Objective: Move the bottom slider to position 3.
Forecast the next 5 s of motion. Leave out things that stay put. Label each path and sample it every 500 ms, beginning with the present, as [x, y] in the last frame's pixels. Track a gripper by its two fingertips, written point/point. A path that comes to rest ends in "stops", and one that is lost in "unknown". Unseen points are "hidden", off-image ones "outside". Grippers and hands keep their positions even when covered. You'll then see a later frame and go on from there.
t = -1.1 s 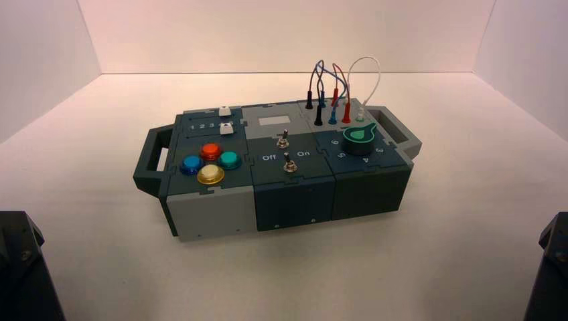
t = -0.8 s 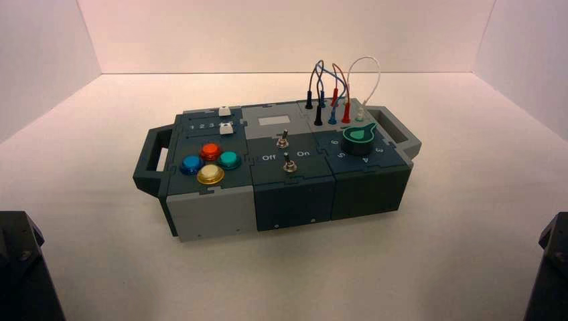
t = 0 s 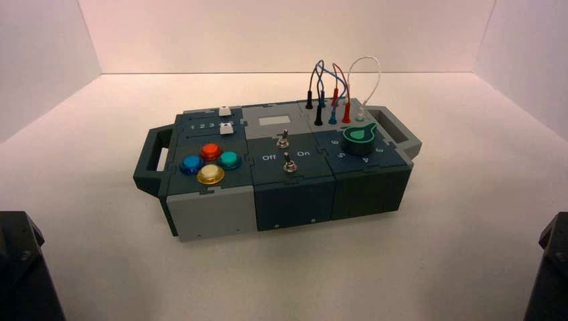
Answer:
left gripper: outside outside [130, 17]/[133, 14] [127, 39]/[132, 36] [129, 52]/[134, 48] [131, 52]/[136, 49] [129, 48]/[133, 45] stops
right gripper: outside outside [372, 14]/[375, 16] [330, 54]/[333, 56] [286, 86]/[290, 88] [256, 111]/[260, 113] [242, 123]/[247, 125] [236, 128]/[240, 130] [232, 130]/[236, 132] [229, 132]/[233, 133] [225, 133]/[229, 134]

